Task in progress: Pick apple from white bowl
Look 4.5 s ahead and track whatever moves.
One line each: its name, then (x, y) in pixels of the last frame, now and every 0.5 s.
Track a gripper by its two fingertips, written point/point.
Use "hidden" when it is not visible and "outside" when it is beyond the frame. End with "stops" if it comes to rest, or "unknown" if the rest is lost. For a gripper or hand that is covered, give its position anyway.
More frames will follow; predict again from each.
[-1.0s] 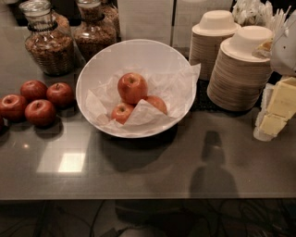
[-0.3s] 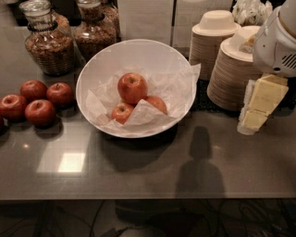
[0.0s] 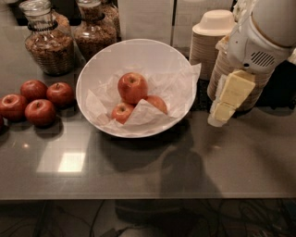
robot gripper with yellow fingers: (216, 123)/(218, 46) (185, 109)/(192, 38) (162, 105)/(172, 38) (145, 107)/(158, 43) (134, 111)/(147, 49) (126, 115)/(139, 54) (126, 117)/(136, 59) (124, 111)/(132, 68) (125, 103)/(127, 78) (128, 103)/(132, 77)

